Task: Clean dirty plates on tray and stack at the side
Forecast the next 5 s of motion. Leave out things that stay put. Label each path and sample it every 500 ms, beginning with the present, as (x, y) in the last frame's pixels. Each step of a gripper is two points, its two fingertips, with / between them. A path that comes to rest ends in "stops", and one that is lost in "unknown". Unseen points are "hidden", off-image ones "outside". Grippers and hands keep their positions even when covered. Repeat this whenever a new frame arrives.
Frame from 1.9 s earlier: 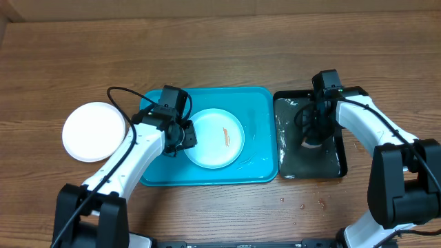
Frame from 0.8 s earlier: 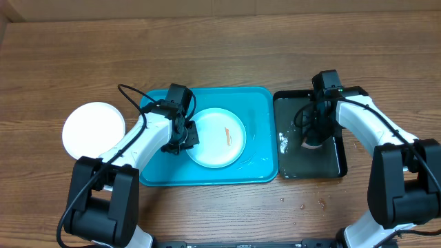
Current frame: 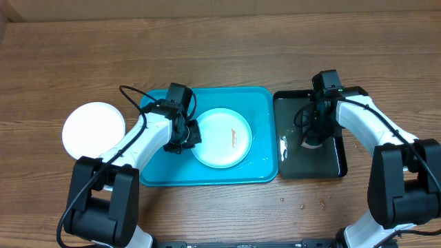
green sponge: (311, 141) (311, 141) (312, 140) (314, 138) (315, 133) (317, 130) (316, 134) (309, 136) (278, 131) (247, 126) (243, 129)
robot's right gripper: (311, 134)/(312, 134) (312, 134)/(312, 134) (311, 133)/(312, 133) (312, 130)/(312, 130) (314, 119)/(315, 119) (315, 122)/(315, 122) (315, 122)/(315, 122) (315, 130)/(315, 130) (296, 107)/(296, 107) (247, 112)/(247, 112) (247, 125)/(247, 124)

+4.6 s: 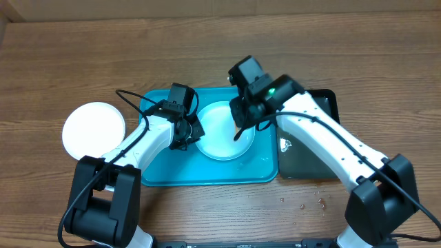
light blue plate: (225, 131) (228, 132) (231, 133) stops
green sponge: (240, 125) (243, 129) (246, 133) (250, 136) (254, 135) (248, 141) (242, 133) (262, 125) (299, 125) (303, 127) (307, 129)
robot's left gripper: (191, 137)/(194, 136) (196, 140)/(196, 140) (203, 143)/(203, 143) (203, 143)/(203, 143) (203, 143)/(203, 143) (202, 142)/(202, 142) (201, 142)/(201, 142) (202, 143)/(202, 143) (202, 143)/(202, 143) (202, 143)/(203, 142) (197, 145)/(204, 142)
robot's right gripper: (245, 114)/(245, 114) (246, 125)/(246, 125) (245, 124)/(245, 124) (258, 125)/(258, 125) (257, 128)/(257, 128) (246, 136)/(247, 136) (228, 146)/(228, 146) (259, 112)/(259, 112) (307, 127)/(307, 127) (303, 132)/(318, 130) (325, 102)/(358, 108)

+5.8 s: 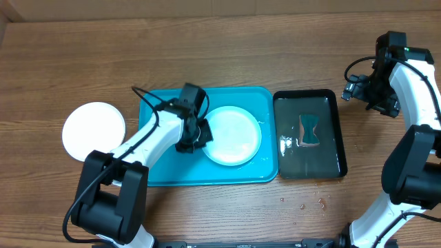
light blue plate: (232, 136) (251, 106) (285, 108) (310, 117) (317, 114) (295, 109) (273, 104) (234, 102) (132, 107) (98, 119) (95, 122)
robot's left gripper: (202, 144)/(202, 144) (209, 103)/(209, 103) (258, 103)/(258, 103) (291, 108)/(291, 108) (298, 104)/(298, 104) (297, 104)/(297, 104) (278, 119)/(278, 119) (201, 99)/(201, 99) (107, 126)/(107, 126) (72, 142)/(72, 142) (73, 146)/(76, 142)

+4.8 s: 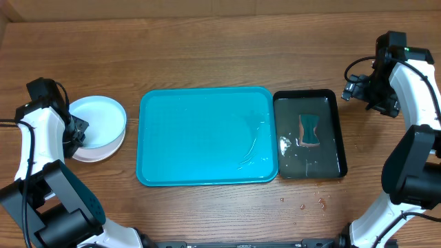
light blue plate: (95, 122) (96, 122) (97, 130) (94, 131) stops
robot's left gripper: (75, 147)/(75, 146) (76, 149)/(78, 146) (73, 156)/(74, 155) (62, 163)/(80, 141) (110, 133)/(134, 114) (147, 125)/(174, 111) stops
robot's right gripper: (348, 102)/(381, 113) (348, 102)/(381, 113) (348, 102)/(381, 113) (348, 102)/(381, 113) (348, 96)/(381, 108) (349, 92)/(381, 104) (349, 92)/(381, 104) (348, 91)/(381, 102) (343, 60)/(387, 68) (407, 136)/outside (383, 141)/(433, 135)

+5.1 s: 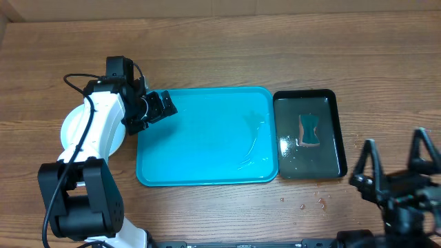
robot's left gripper: (149, 125)/(175, 111) (149, 125)/(175, 111) (149, 125)/(175, 111) (149, 125)/(175, 111) (149, 125)/(175, 111) (149, 125)/(175, 111) (152, 113)/(181, 101) (137, 119)/(172, 112) (144, 162)/(176, 161) (120, 132)/(160, 143) (128, 135)/(163, 140)
robot's right gripper: (369, 138)/(417, 128) (335, 137)/(375, 127) (318, 141)/(351, 136) (311, 148)/(347, 139) stops

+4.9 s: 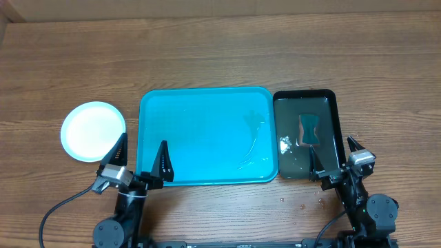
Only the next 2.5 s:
robot's left gripper: (127, 134)/(163, 140) (132, 145)/(166, 146) stops

